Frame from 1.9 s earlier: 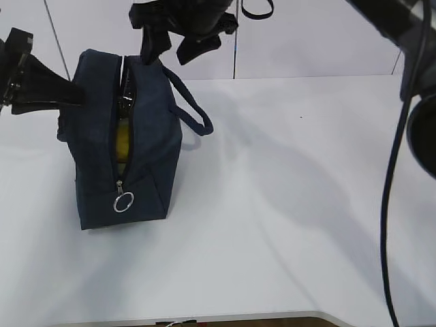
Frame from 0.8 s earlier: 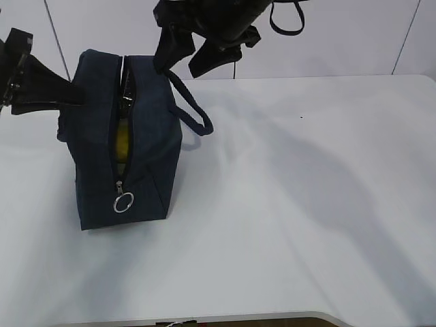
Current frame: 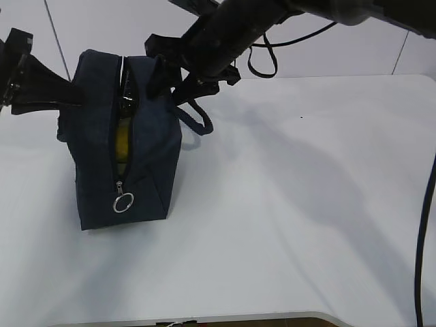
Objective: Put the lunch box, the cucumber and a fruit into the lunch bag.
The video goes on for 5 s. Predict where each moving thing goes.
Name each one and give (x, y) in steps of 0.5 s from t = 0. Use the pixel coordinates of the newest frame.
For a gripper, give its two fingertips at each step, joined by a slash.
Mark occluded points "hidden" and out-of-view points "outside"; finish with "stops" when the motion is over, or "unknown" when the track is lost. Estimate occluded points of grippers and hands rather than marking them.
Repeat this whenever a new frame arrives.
navy lunch bag: (123, 138) (126, 138) (172, 134) (207, 137) (221, 149) (220, 152) stops
robot's left gripper: (91, 103)/(91, 102) (95, 103)/(95, 102) (144, 99)/(145, 98) (172, 100)/(172, 100) (196, 115)/(197, 115) (197, 128)/(198, 128) (193, 126)/(194, 126) (190, 123)/(191, 123) stops
robot's right gripper: (151, 92)/(175, 98) (165, 100)/(166, 100) (202, 81)/(203, 81) (236, 82)/(236, 82) (255, 115)/(255, 115) (251, 100)/(251, 100) (235, 100)/(255, 96) (245, 82)/(267, 73) (248, 175)/(263, 155) (253, 253)/(257, 217) (252, 250)/(254, 215)

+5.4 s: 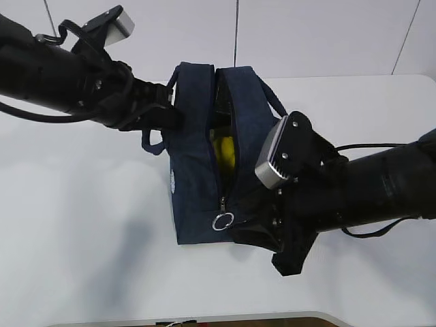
robot's right gripper: (230, 236)/(239, 210) (226, 241)/(235, 216) (211, 236)/(220, 211) (201, 236)/(209, 212) (202, 235)/(210, 213) (208, 229)/(213, 217) (211, 225)/(212, 221) (215, 222)/(215, 222) (221, 230)/(221, 229) (223, 222)/(223, 222) (228, 228)/(228, 228)

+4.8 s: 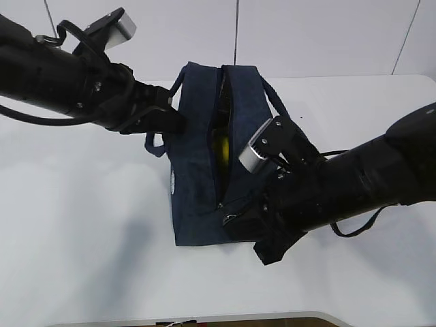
robot's left gripper: (192, 131)/(192, 131) (192, 131)/(192, 131) (192, 131)/(192, 131) (191, 130)/(192, 130) (191, 130)/(192, 130) (192, 130)/(198, 129) (185, 105)/(203, 100) (172, 128)/(187, 130) (169, 167)/(182, 175) (193, 189)/(209, 200) (189, 185)/(206, 194)
robot's right gripper: (227, 232)/(227, 232) (222, 215)/(222, 214) (231, 208)/(232, 207) (244, 193)/(244, 192) (242, 182)/(242, 182) (241, 183)/(242, 183) (241, 187)/(241, 187) (241, 187)/(241, 186) (239, 184)/(240, 184) (239, 184)/(240, 184) (241, 188)/(241, 188)

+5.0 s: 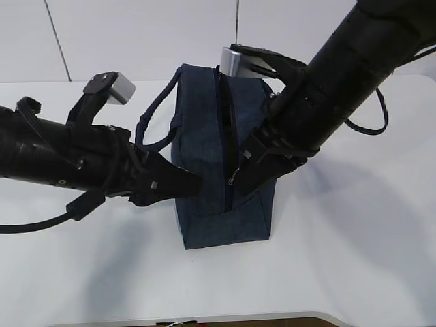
robot's left gripper: (189, 185)/(206, 194) (197, 186)/(214, 195) (210, 198)/(214, 199) (213, 199)/(213, 199) (215, 198)/(215, 198) (214, 202)/(214, 202) (214, 203)/(214, 203) (213, 207)/(213, 207) stops
robot's right gripper: (241, 188)/(241, 188) (241, 188)/(241, 188) (241, 189)/(242, 189) (245, 197)/(245, 197) (249, 146)/(249, 146) (238, 114)/(238, 114) (232, 89)/(232, 89) (228, 85)/(228, 85) (233, 59)/(233, 59) (218, 52)/(218, 52) (219, 62)/(219, 62)

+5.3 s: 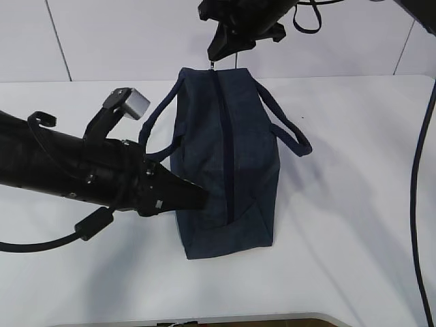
navy lunch bag: (225, 162) (224, 160) (215, 153) (183, 137) (182, 149) (181, 161) (181, 162) (182, 162) (189, 151) stops
robot's left gripper: (210, 213)/(210, 213) (208, 212)/(208, 212) (186, 191)/(186, 191) (126, 146)/(126, 146) (118, 131)/(118, 131) stops
robot's right gripper: (217, 55)/(217, 55) (219, 49)/(219, 49) (232, 68)/(232, 68) (238, 61)/(239, 61) (264, 111)/(264, 111) (255, 138)/(255, 137) (276, 144)/(277, 144) (276, 141)/(277, 140) (279, 91)/(279, 91) (282, 96)/(282, 96) (285, 89)/(285, 89)

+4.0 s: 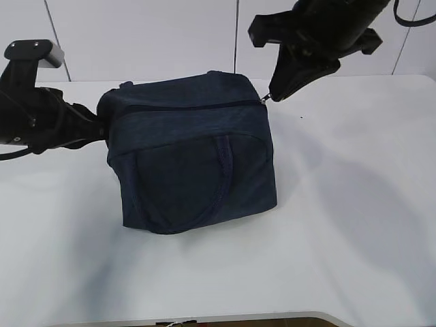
navy lunch bag: (189, 151) (189, 151) (189, 151) (189, 151) (189, 151) (188, 152) (186, 152) (184, 149) (182, 146) stops
robot's left gripper: (118, 131)/(118, 131) (118, 131)/(118, 131) (118, 131)/(118, 131) (116, 133)/(116, 133) (114, 132)/(114, 132) (114, 132)/(114, 132) (112, 132)/(112, 132) (116, 124)/(116, 124) (115, 123)/(128, 132) (117, 80)/(128, 102) (171, 93)/(175, 124)
robot's right gripper: (279, 91)/(279, 91) (282, 96)/(282, 96) (285, 89)/(285, 89) (288, 112)/(288, 112) (298, 109)/(299, 109) (297, 113)/(298, 113) (291, 112)/(291, 112) (272, 121)/(272, 121) (253, 117)/(253, 117) (262, 121)/(262, 121) (268, 126)/(268, 126)

